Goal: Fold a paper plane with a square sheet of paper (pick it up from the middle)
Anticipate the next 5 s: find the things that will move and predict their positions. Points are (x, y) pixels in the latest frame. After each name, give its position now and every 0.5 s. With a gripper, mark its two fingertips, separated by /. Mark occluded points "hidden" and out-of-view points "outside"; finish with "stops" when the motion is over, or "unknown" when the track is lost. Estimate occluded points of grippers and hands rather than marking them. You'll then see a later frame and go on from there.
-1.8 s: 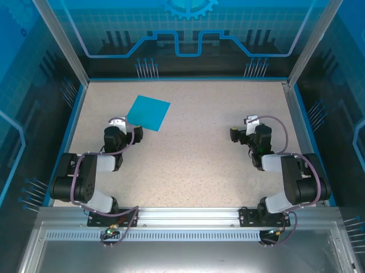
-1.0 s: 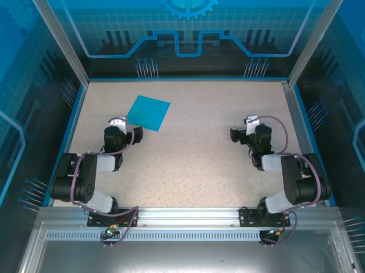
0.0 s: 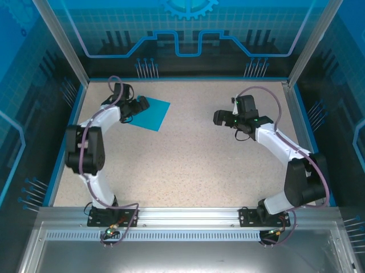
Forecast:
blue square sheet of paper: (148, 113) (158, 128) (167, 143) (176, 158) (176, 158) (176, 158) (182, 158) (190, 160) stops
robot's left gripper: (124, 109)/(142, 109) (138, 115)/(155, 114) (152, 133)/(169, 132) (165, 158)/(183, 156) (127, 135)/(145, 129) (112, 140)/(130, 133) (113, 142)/(131, 135) (115, 141)/(133, 134) stops
robot's right gripper: (220, 113)/(238, 117) (211, 122)/(229, 126) (210, 124)/(228, 128) (208, 134)/(225, 138) (162, 156)/(174, 155) (145, 159)/(155, 158) (154, 168)/(164, 165) (171, 163)/(187, 159) (180, 156)/(199, 150) (181, 159)/(199, 154) (181, 159)/(198, 154)

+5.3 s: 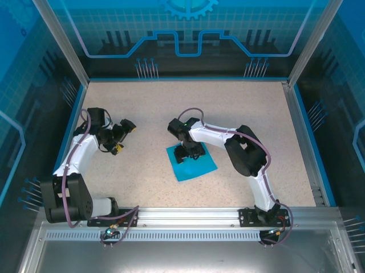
blue square sheet of paper: (191, 159) (191, 159) (191, 159) (189, 157) (186, 155) (190, 154) (196, 154) (201, 155) (202, 155) stops
robot's left gripper: (116, 142)/(133, 135) (116, 142)/(133, 135) (117, 142)/(134, 135) (119, 142)/(136, 135) (128, 146)/(144, 141) (143, 143)/(158, 139) (159, 146)/(173, 144) (181, 145)/(189, 145) (195, 148)/(198, 148) (194, 149)/(198, 149) (191, 146)/(196, 146)
robot's right gripper: (182, 159)/(197, 155) (182, 158)/(199, 154) (183, 163)/(202, 158) (185, 164)/(201, 160) (185, 158)/(191, 158) (180, 148)/(183, 149) (199, 155)/(203, 156) (204, 157)/(210, 159) (204, 153)/(215, 156) (205, 150)/(214, 152) (208, 151)/(216, 153)

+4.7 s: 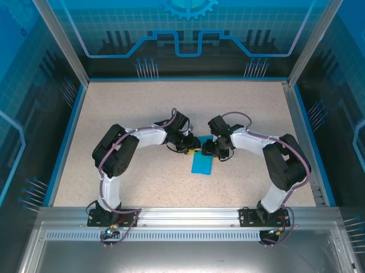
robot's left gripper: (195, 148)/(199, 148) (188, 145)/(193, 146) (186, 144)/(192, 145) (186, 143)/(192, 143) (188, 143)/(193, 144) (190, 146)/(194, 146) (195, 147)/(198, 147) (197, 149)/(199, 150) (196, 151)/(198, 151) stops
robot's right gripper: (206, 151)/(215, 153) (209, 152)/(217, 154) (208, 152)/(217, 154) (208, 152)/(217, 155) (207, 153)/(217, 155) (207, 153)/(217, 155) (207, 153)/(217, 156) (207, 153)/(217, 156) (207, 152)/(217, 155) (204, 142)/(209, 144) (205, 152)/(207, 153)

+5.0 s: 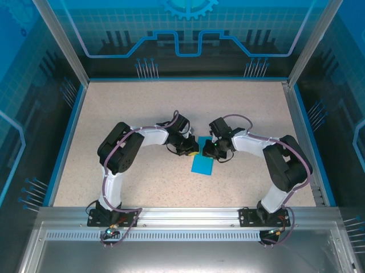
robot's right gripper: (205, 152)/(208, 153) (210, 156)/(212, 157) (210, 146)/(212, 147) (205, 152)/(207, 152) (217, 150)/(218, 151) (208, 139)/(209, 140) (210, 142)/(211, 143) (216, 137)/(217, 137) (206, 145)/(207, 146) (216, 141)/(217, 142) (209, 139)/(210, 140)

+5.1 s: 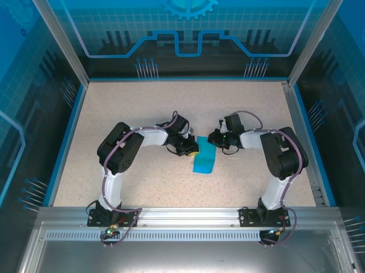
blue square sheet of paper: (205, 155) (205, 155) (205, 155) (205, 155) (205, 155) (205, 155) (205, 155) (205, 155) (203, 155) (198, 153) (196, 152)
robot's left gripper: (195, 153)/(196, 153) (195, 153)/(196, 153) (195, 153)/(196, 153) (195, 153)/(196, 153) (195, 153)/(196, 153) (195, 153)/(196, 153) (195, 153)/(196, 153) (195, 151)/(197, 152) (194, 146)/(197, 147) (164, 145)/(171, 145) (179, 151)/(183, 152)
robot's right gripper: (210, 138)/(211, 139) (220, 134)/(221, 135) (210, 156)/(211, 157) (209, 162)/(210, 163) (213, 167)/(214, 168) (202, 162)/(203, 162) (211, 172)/(212, 172) (213, 163)/(215, 164) (202, 169)/(203, 169) (180, 158)/(181, 159) (199, 153)/(199, 153)

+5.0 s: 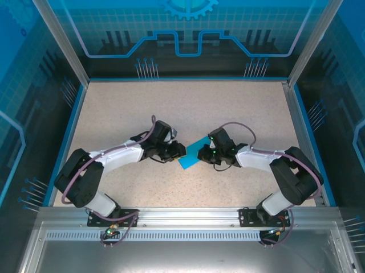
robot's left gripper: (180, 152)/(183, 152) (191, 156)/(192, 156) (192, 160)/(192, 160) (191, 162)/(191, 162) (191, 162)/(191, 162) (191, 161)/(192, 161) (191, 161)/(192, 161) (191, 161)/(192, 161) (197, 155)/(198, 155) (195, 159)/(197, 159) (192, 163)/(193, 164)
robot's right gripper: (199, 153)/(200, 154) (198, 156)/(198, 156) (198, 156)/(198, 156) (197, 157)/(198, 157) (204, 154)/(204, 154) (220, 145)/(220, 145) (210, 143)/(210, 143) (204, 153)/(204, 153) stops

